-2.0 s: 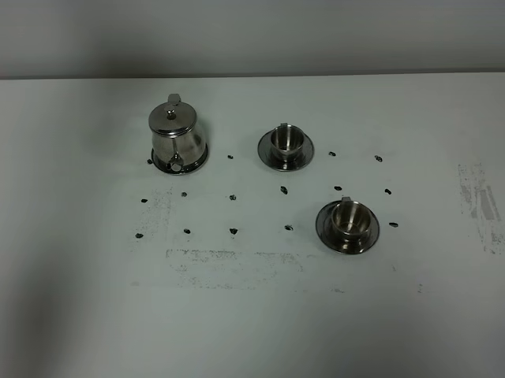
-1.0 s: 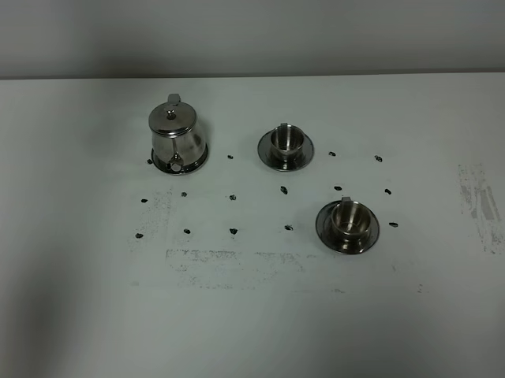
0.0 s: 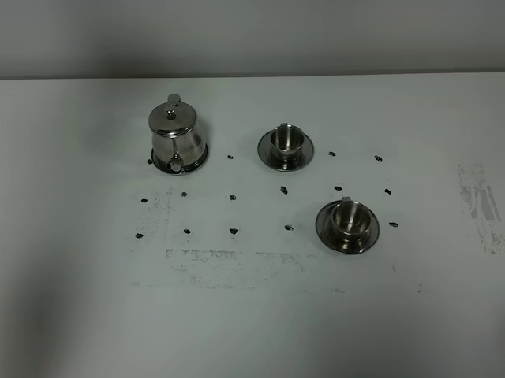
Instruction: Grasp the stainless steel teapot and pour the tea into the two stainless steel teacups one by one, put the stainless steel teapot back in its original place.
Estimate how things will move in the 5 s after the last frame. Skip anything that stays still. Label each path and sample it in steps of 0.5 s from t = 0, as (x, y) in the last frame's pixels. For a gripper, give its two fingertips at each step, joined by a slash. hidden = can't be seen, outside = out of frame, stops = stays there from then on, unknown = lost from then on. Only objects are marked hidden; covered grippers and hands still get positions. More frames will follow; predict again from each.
left gripper: outside outside outside outside outside (208, 51)/(166, 40) (208, 61)/(197, 49) (195, 73)/(210, 65) (193, 95)/(203, 84) (183, 100)/(193, 89) (175, 105)/(185, 93)

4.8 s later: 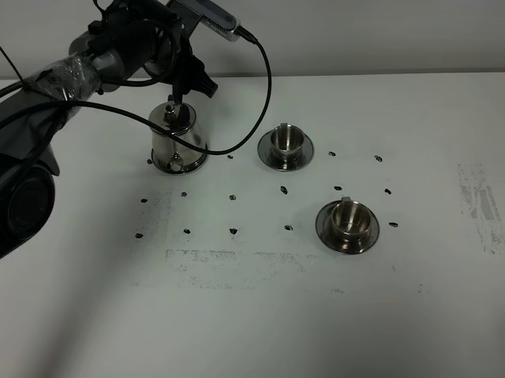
left gripper: (178, 103)/(188, 91) (172, 107)/(182, 95) (165, 110)/(176, 99) (155, 111)/(164, 101) (140, 106)/(137, 100) (126, 103)/(119, 99) (115, 107)/(107, 102) (106, 113)/(96, 106) (96, 119)/(85, 110) (102, 125)/(92, 115) (114, 130)/(105, 119)

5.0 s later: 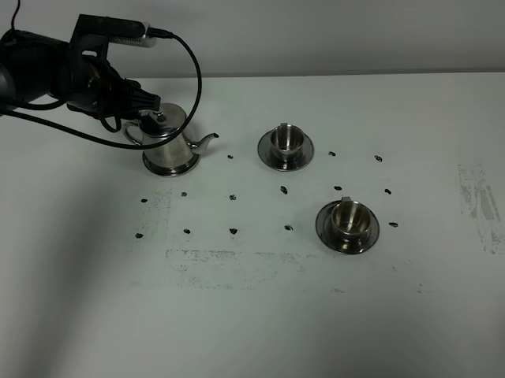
left gripper: (114, 131)/(107, 120) (111, 123)/(103, 111) (116, 131)/(109, 120) (113, 135)/(114, 127) (110, 140)/(120, 134) (115, 146)/(125, 140) (122, 153)/(123, 143) (114, 148)/(103, 140) (84, 132)/(47, 126) (101, 155)/(68, 145) (108, 160)/(78, 148)

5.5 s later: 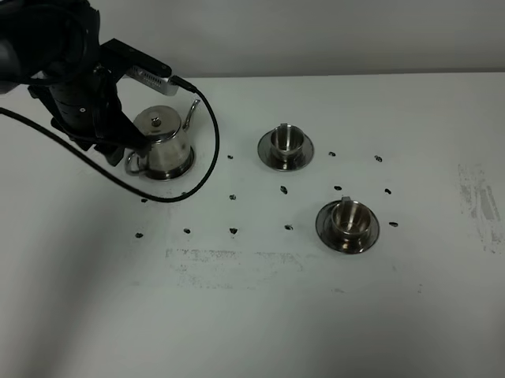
left gripper: (114, 165)/(88, 150) (132, 165)/(107, 152) (137, 166)/(115, 153) (144, 167)/(125, 154) (144, 168)/(127, 155) (144, 167)/(132, 157) (144, 166)/(136, 159) (143, 165)/(136, 159) stops

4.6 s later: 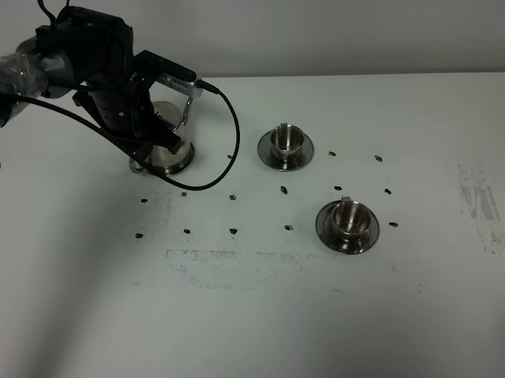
stainless steel teapot: (163, 136) (163, 138) (164, 139) (164, 130) (174, 122) (190, 133) (226, 132) (254, 142) (274, 147) (287, 153) (296, 160)
left gripper: (142, 161)/(137, 156) (141, 161)/(136, 157) (141, 161)/(136, 156) (140, 151)/(135, 146) (140, 140)/(136, 134) (149, 144)/(147, 138) (189, 139)/(189, 132) (217, 142)/(219, 135) (239, 144)/(241, 137) (254, 147)/(257, 140) (263, 151)/(266, 144)

